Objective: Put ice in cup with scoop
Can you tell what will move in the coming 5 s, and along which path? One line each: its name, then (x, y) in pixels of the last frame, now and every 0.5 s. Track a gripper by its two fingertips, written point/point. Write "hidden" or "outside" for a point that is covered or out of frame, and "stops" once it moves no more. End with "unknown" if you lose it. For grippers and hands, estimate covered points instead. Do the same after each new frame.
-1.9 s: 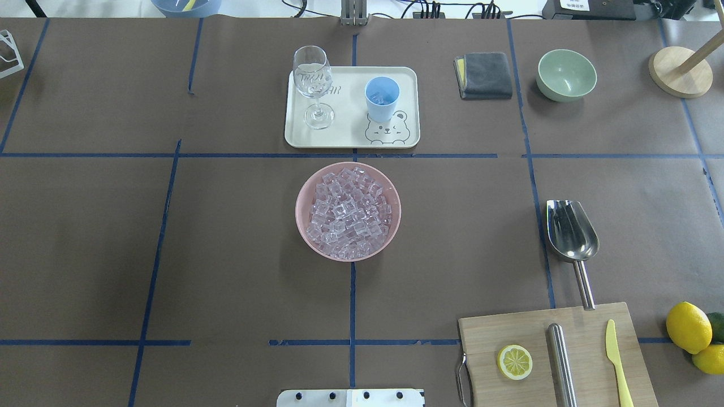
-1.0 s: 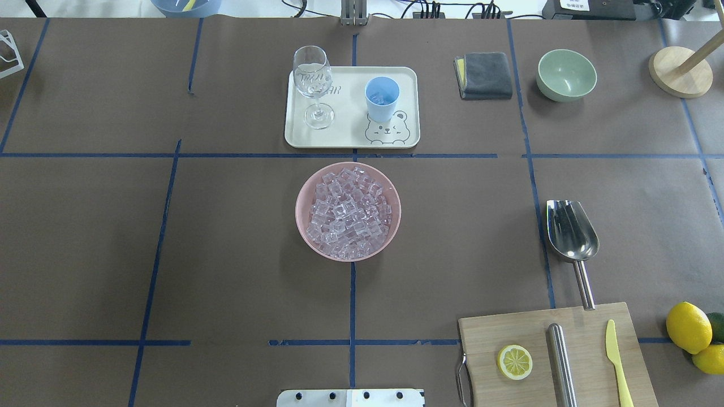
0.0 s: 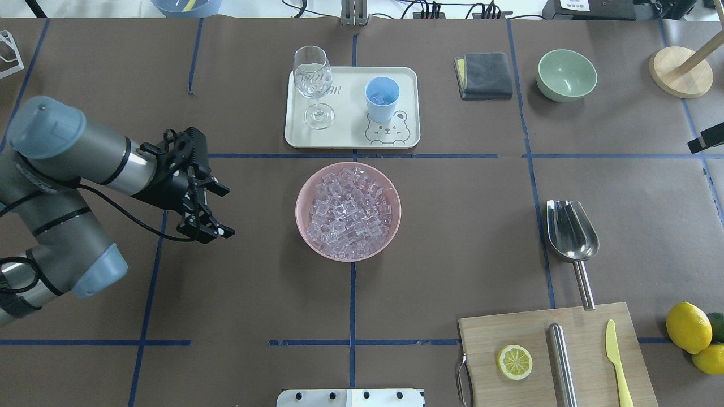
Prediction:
metal scoop: (574, 241) (574, 241) (574, 241) (574, 241) (574, 241) (574, 241) (574, 241) (574, 241) (572, 241) (566, 232) (530, 214)
robot's left gripper: (227, 197)/(231, 235) (265, 217)/(268, 256) (276, 217)/(280, 255) (279, 209)/(284, 248) (279, 208)/(284, 246) (278, 206)/(283, 245) (277, 203)/(283, 242) stops
robot's right gripper: (689, 150)/outside (653, 178)/(693, 175) (597, 218)/(642, 220) (565, 259)/(612, 259) (553, 263)/(598, 266) (557, 272)/(601, 275) (555, 280)/(598, 282) (555, 282)/(595, 283) (564, 279)/(581, 280) (564, 276)/(574, 276) (560, 256)/(570, 255)

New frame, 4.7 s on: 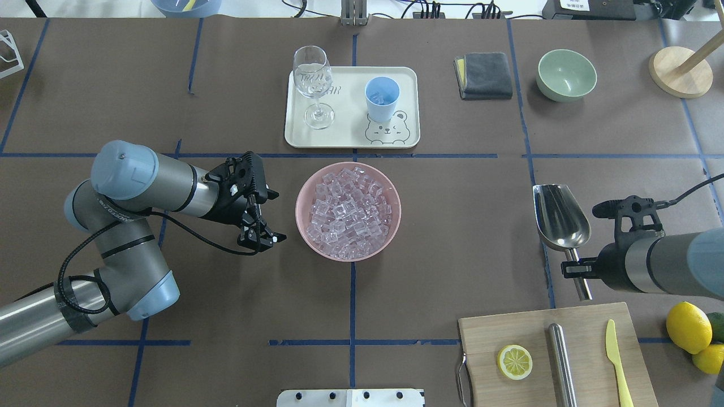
metal scoop: (563, 228) (513, 207) (463, 187) (424, 192) (413, 198) (412, 206) (409, 209) (404, 210) (399, 212) (389, 215) (383, 214)
robot's right gripper: (563, 269)/(573, 268) (549, 250)/(558, 247) (479, 227)/(488, 221) (451, 231)/(460, 223) (436, 239)/(446, 232) (443, 241)/(452, 233) (435, 222)/(441, 211) (444, 217)/(448, 205) (441, 230)/(445, 218) (432, 234)/(436, 222) (426, 233)/(429, 222)

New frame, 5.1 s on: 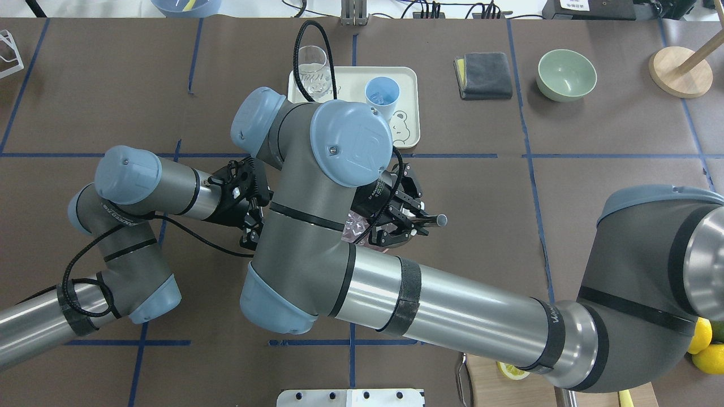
metal scoop: (382, 214) (386, 213) (391, 213) (395, 214) (399, 217) (392, 219) (386, 222) (384, 223) (384, 224) (395, 196) (409, 159)
robot's right gripper: (425, 233)/(428, 222) (419, 232)/(422, 222) (426, 226)/(429, 216) (428, 226)/(432, 216) (435, 229)/(438, 219) (424, 229)/(428, 219) (422, 234)/(426, 224) (421, 242)/(425, 233) (420, 243)/(424, 234) (425, 230)/(431, 221) (438, 194)/(445, 187)

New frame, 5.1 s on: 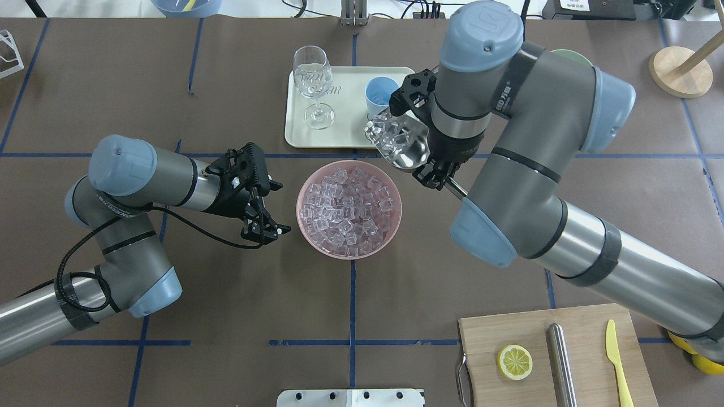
metal scoop: (412, 153) hidden hidden hidden hidden hidden hidden (507, 133) (570, 161) (604, 188) (595, 204)
robot's left gripper: (280, 191)/(287, 230) (279, 191)/(286, 231) (279, 191)/(286, 230) (278, 191)/(286, 230) (279, 191)/(286, 230) (279, 191)/(286, 230) (270, 181)/(279, 219) (247, 161)/(257, 199) (192, 135)/(203, 174) (136, 137)/(145, 178) (98, 127)/(112, 166)
robot's right gripper: (437, 187)/(444, 180) (437, 158)/(445, 152) (431, 145)/(440, 139) (435, 136)/(444, 131) (444, 137)/(453, 131) (441, 130)/(449, 123) (465, 144)/(475, 139) (518, 177)/(529, 175) (580, 207)/(591, 205) (614, 232)/(625, 231) (593, 246)/(603, 246)

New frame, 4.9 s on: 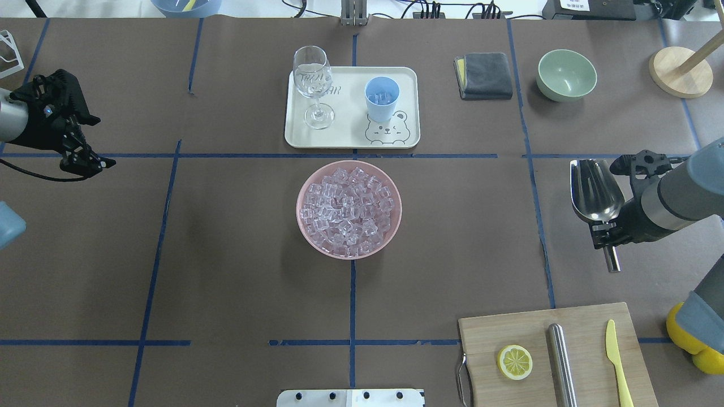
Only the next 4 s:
metal scoop: (596, 202) (589, 213) (582, 224) stops
robot's left gripper: (100, 127)/(113, 166) (93, 127)/(107, 165) (81, 123)/(98, 160) (54, 119)/(74, 154) outside outside outside outside outside
robot's right gripper: (595, 244)/(606, 244) (584, 259)/(593, 259) (582, 264)/(592, 264) (571, 260)/(609, 257) (630, 204)/(676, 208) outside outside outside outside

